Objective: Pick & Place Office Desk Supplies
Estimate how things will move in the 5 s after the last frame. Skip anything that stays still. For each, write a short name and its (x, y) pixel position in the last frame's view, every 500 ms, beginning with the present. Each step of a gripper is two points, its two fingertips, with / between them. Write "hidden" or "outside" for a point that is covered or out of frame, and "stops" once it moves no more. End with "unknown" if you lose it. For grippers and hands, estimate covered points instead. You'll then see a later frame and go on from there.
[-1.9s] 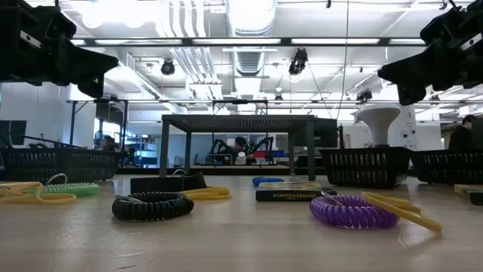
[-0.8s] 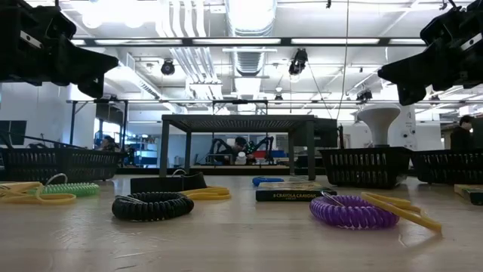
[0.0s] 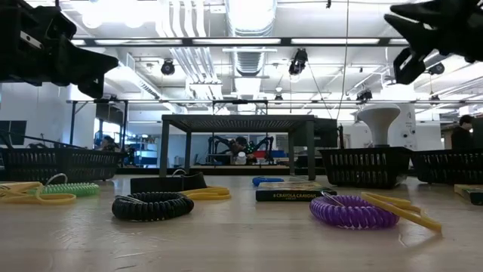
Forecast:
black plastic basket: (365, 167) (365, 167) (365, 167) (365, 167) (368, 167) (369, 160) (319, 119) (243, 42) (256, 66) (270, 90) (270, 104)
robot's right gripper: (386, 13)/(382, 18) (352, 81)/(349, 86) (364, 117)/(345, 120) (336, 143)/(319, 144) (343, 156)/(330, 156) (338, 160)/(336, 160) (276, 96)/(276, 96) (237, 36)/(237, 36) (262, 76)/(262, 76) (263, 88)/(263, 88) (255, 103)/(255, 103)

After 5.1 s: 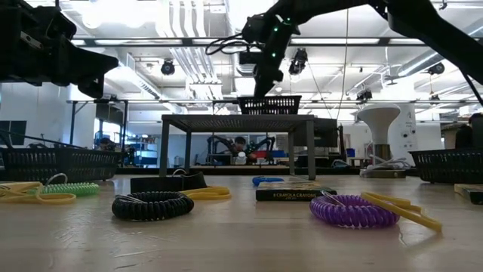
black plastic basket: (457, 166) (457, 166) (457, 166) (457, 166) (457, 166) (457, 166) (457, 166) (457, 166) (456, 166) (456, 167) (438, 154)
robot's right gripper: (254, 105)/(254, 104) (254, 72)/(254, 72) (271, 96)/(270, 99) (266, 100)/(266, 100) (262, 100)/(262, 100) (261, 101)/(261, 101) (257, 94)/(257, 94) (309, 68)/(313, 73) (407, 124)/(419, 122) (439, 159)/(449, 155) (439, 161)/(439, 160)

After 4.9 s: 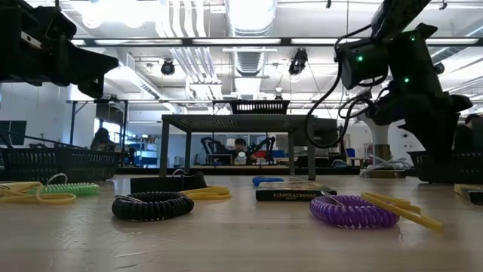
black plastic basket: (455, 167) (372, 104) (281, 56) (263, 79) (265, 95) (265, 100) stops
robot's left gripper: (118, 65)/(117, 64) (118, 65)/(117, 64) (118, 65)/(117, 64) (118, 66)/(117, 65) (118, 66)/(117, 65) (118, 66)/(117, 65) (118, 66)/(117, 65) (120, 67)/(119, 66) (116, 96)/(116, 96) (96, 126)/(96, 126) (62, 120)/(67, 121)
robot's right gripper: (444, 162)/(447, 161) (359, 102)/(359, 102) (270, 32)/(270, 32) (255, 78)/(255, 78) (263, 89)/(263, 89) (262, 95)/(262, 95) (263, 89)/(263, 88) (253, 62)/(254, 62) (238, 60)/(240, 61) (244, 93)/(245, 94) (245, 94)/(247, 94)

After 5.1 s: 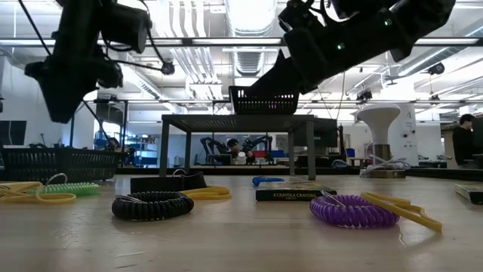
black plastic basket: (62, 165) (62, 165) (60, 162) (64, 165) (64, 165) (66, 165) (70, 165) (86, 151) (127, 117) (168, 83) (184, 84)
robot's left gripper: (55, 121)/(63, 123) (41, 137)/(56, 142) (46, 150)/(60, 154) (34, 144)/(48, 148) (38, 146)/(51, 151) (39, 154)/(52, 159) (52, 159)/(57, 161) (46, 147)/(47, 147) (75, 99)/(76, 99) (154, 69)/(155, 68) (179, 97)/(180, 97)
robot's right gripper: (246, 95)/(247, 96) (247, 90)/(248, 91) (248, 90)/(248, 90) (248, 92)/(249, 92) (249, 93)/(249, 93) (249, 92)/(249, 92) (249, 91)/(250, 91) (258, 102)/(258, 102) (261, 107)/(262, 107) (266, 110)/(267, 111) (261, 101)/(262, 102)

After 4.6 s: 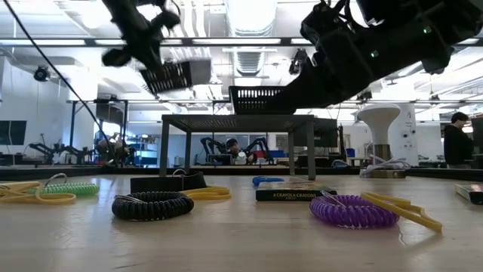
black plastic basket: (176, 76) (186, 85) (195, 94) (205, 104) stops
blue coil keychain: (268, 181) (268, 181) (268, 181) (268, 181) (268, 181) (268, 181) (268, 181) (266, 179) (256, 169) (205, 92) (195, 74)
robot's left gripper: (160, 79)/(161, 79) (183, 99)/(184, 98) (187, 102)/(188, 102) (186, 104)/(192, 101) (178, 80)/(183, 76) (184, 85)/(186, 80) (175, 101)/(173, 95) (176, 106)/(175, 102) (183, 91)/(180, 87) (192, 67)/(181, 59) (203, 86)/(193, 83)
robot's right gripper: (265, 108)/(265, 108) (262, 100)/(262, 101) (263, 81)/(263, 83) (264, 67)/(264, 69) (263, 69)/(264, 71) (273, 110)/(276, 114) (245, 153)/(253, 156) (262, 184)/(266, 183) (253, 159)/(253, 159) (204, 80)/(204, 81) (197, 63)/(197, 63)

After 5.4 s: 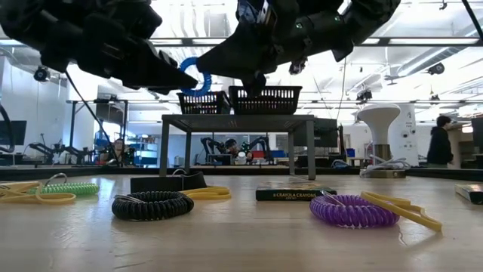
blue coil keychain: (195, 76) (196, 54) hidden hidden hidden hidden hidden hidden hidden hidden hidden
Crayola crayon box: (295, 192) (295, 192) (295, 192) (295, 192) (295, 192) (295, 192) (295, 192) (295, 192) (295, 192) (295, 192) (302, 183)
robot's left gripper: (195, 85)/(194, 84) (186, 54)/(185, 53) (201, 82)/(202, 82) (206, 112)/(208, 112) (204, 106)/(209, 104) (204, 64)/(208, 60) (215, 29)/(210, 22) (214, 103)/(211, 95) (265, 161)/(265, 161) (245, 188)/(245, 187) (264, 193)/(264, 193)
robot's right gripper: (198, 64)/(199, 67) (220, 62)/(221, 69) (234, 65)/(235, 69) (235, 65)/(237, 68) (235, 65)/(236, 67) (233, 62)/(235, 64) (287, 94)/(290, 100) (343, 141)/(353, 155) (341, 151)/(357, 175) (323, 171)/(343, 195) (320, 171)/(340, 196)

